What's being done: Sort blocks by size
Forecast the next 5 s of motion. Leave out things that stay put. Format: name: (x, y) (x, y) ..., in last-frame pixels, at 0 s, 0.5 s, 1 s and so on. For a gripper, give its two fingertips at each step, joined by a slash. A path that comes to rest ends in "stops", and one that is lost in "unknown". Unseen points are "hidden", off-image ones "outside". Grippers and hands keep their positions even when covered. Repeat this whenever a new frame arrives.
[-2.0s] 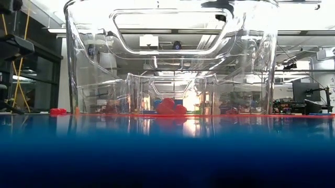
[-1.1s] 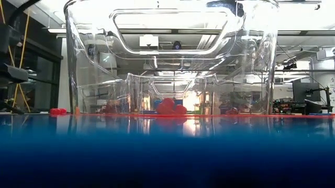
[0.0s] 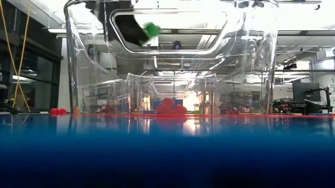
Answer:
green toy brick: (151, 31) (174, 71) (192, 104) (192, 104) (192, 104) (192, 104) (192, 104) (192, 104) (193, 106) (195, 109) (195, 109)
small red toy brick: (58, 114) (58, 114) (58, 114) (58, 114) (58, 114) (60, 114) (110, 64) (155, 62) (173, 83) (176, 105) (176, 105)
robot's left gripper: (147, 48)/(149, 46) (173, 85)/(180, 83) (129, 61)/(139, 60) (48, 102)/(68, 103) (51, 118)/(69, 119) (60, 120)/(65, 120) (117, 62)/(120, 60) (167, 63)/(171, 60) (167, 64)/(178, 56) (29, 41)/outside outside
robot's right gripper: outside/(231, 11) (226, 4)/(237, 17) (227, 4)/(237, 17) (227, 4)/(236, 17) (227, 3)/(236, 17) (227, 10)/(237, 23) outside outside/(227, 0) outside/(228, 1) outside/(231, 6) outside/(234, 9)

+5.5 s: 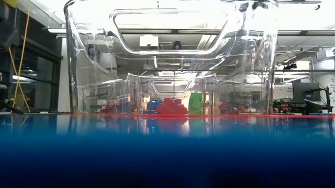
robot's left gripper: outside outside outside outside outside outside outside (90, 63)/(95, 62) (177, 52)/(180, 49) (171, 58)/(181, 42) (146, 18)/outside
robot's right gripper: outside/(236, 14) (228, 3)/(236, 16) (227, 3)/(236, 16) (227, 2)/(236, 16) (227, 2)/(236, 16) (227, 2)/(236, 16) (227, 2)/(236, 16) (227, 2)/(236, 16) outside/(231, 10) outside/(235, 13) (276, 87)/(295, 90)

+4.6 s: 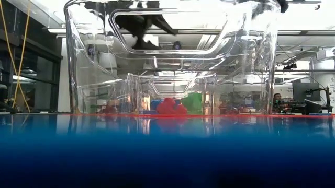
blue eight-stud brick: hidden hidden hidden hidden hidden (200, 16) (162, 122) stops
robot's left gripper: (166, 51)/(175, 34) (140, 17)/outside (132, 18)/outside (132, 18)/outside (132, 20)/outside (133, 23)/outside (133, 23)/outside (131, 29)/(138, 6) stops
robot's right gripper: (235, 13)/(247, 25) (276, 97)/(296, 100) (265, 116)/(283, 115) (257, 127)/(274, 125) (234, 83)/(241, 86) (182, 14)/(185, 28) (159, 2)/(168, 38) outside outside/(322, 83) outside (239, 77)/(239, 77)

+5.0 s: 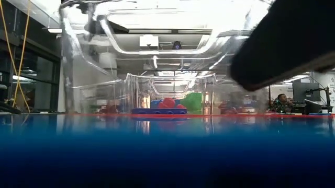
blue eight-stud brick: (159, 122) (162, 122) (164, 123) stops
large blue block: (167, 152) (225, 152) (283, 151) (329, 150) (329, 150) (329, 150) (329, 150) (320, 142) (307, 131) stops
large red block: (209, 149) (248, 147) (286, 145) (317, 143) (317, 143) (317, 143) (317, 143) (317, 143) hidden hidden hidden
clear plastic bin: (167, 78) (173, 78) (178, 79) (183, 79) stops
robot's left gripper: (130, 31)/(138, 8) (130, 30)/(138, 8) (130, 30)/(138, 8) (129, 31)/(138, 9) (130, 30)/(138, 7) (128, 25)/outside (126, 23)/outside (125, 24)/outside (125, 24)/outside (125, 24)/outside (120, 34)/(127, 9)
robot's right gripper: (239, 77)/(239, 77) (294, 127)/(294, 127) outside outside outside outside outside outside (305, 69)/(305, 69) (333, 38)/(333, 41) outside/(330, 56)

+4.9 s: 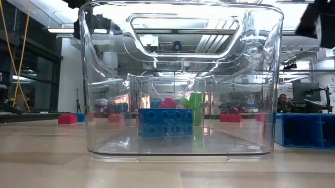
blue eight-stud brick: (165, 123) (165, 123) (165, 123) (165, 123) (165, 123) (165, 123) (164, 123) (158, 123) stops
large blue block: (307, 131) (307, 131) (307, 131) (270, 95) (255, 110) (240, 125) (241, 125) (246, 126) (250, 127) (254, 127) (255, 127)
large red block: hidden hidden hidden (304, 116) (298, 121) (292, 126) (293, 127) (300, 129) (314, 128) (328, 127) (333, 126)
clear plastic bin: (181, 79) (181, 79) (181, 79) (181, 79) (181, 79) (181, 79) (178, 79) (163, 78) stops
robot's left gripper: (123, 28)/(130, 2) (117, 46)/(125, 27) (121, 50)/(129, 33) (121, 50)/(130, 34) (122, 50)/(130, 34) (121, 51)/(130, 34) (121, 51)/(130, 34) (120, 52)/(129, 36) (120, 52)/(129, 36) (120, 52)/(128, 35) (119, 52)/(126, 35)
robot's right gripper: outside/(332, 46) outside outside/(317, 106) outside/(317, 129) outside/(302, 102) (292, 94)/(267, 96) (269, 102)/(252, 103) (276, 118)/(272, 119) outside outside outside

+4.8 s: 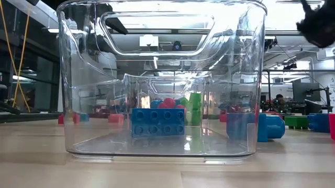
blue eight-stud brick: (158, 123) (158, 123) (158, 123) (158, 123) (150, 124) (130, 128) (118, 131) stops
large red block: (333, 126) (332, 126) (330, 110) (281, 56) (203, 34) (175, 89) (159, 122) stops
robot's left gripper: (120, 52)/(127, 35) (119, 53)/(126, 35) (119, 53)/(126, 36) (119, 54)/(127, 37) (119, 55)/(128, 38) (121, 52)/(130, 33) (138, 53)/(149, 38) (152, 66)/(179, 48) (138, 21)/(156, 2) (111, 25)/(120, 2) (86, 47)/(88, 24)
robot's right gripper: outside outside outside (275, 29)/(294, 49) (176, 12)/(189, 45) (160, 6)/(170, 35) outside/(195, 13) (219, 7)/(226, 24) (209, 6)/(214, 34) (143, 40)/(168, 71) (145, 75)/(180, 86)

